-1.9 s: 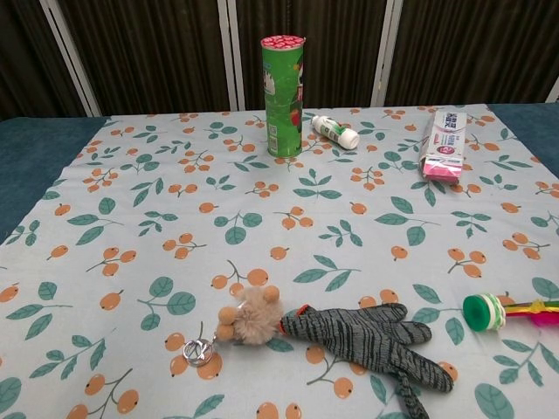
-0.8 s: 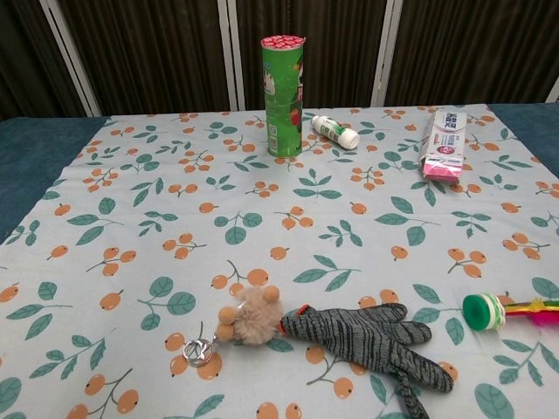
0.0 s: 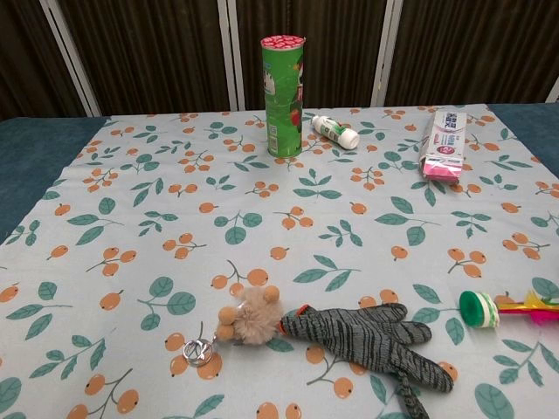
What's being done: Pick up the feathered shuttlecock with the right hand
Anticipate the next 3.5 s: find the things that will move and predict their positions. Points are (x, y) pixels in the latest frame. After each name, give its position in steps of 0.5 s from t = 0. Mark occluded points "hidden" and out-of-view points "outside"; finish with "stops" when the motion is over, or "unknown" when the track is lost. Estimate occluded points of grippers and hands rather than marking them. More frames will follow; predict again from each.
feathered shuttlecock with green base: (509, 309) (511, 286) (529, 272) (540, 229) (549, 225) (538, 231) (538, 234) (537, 237)

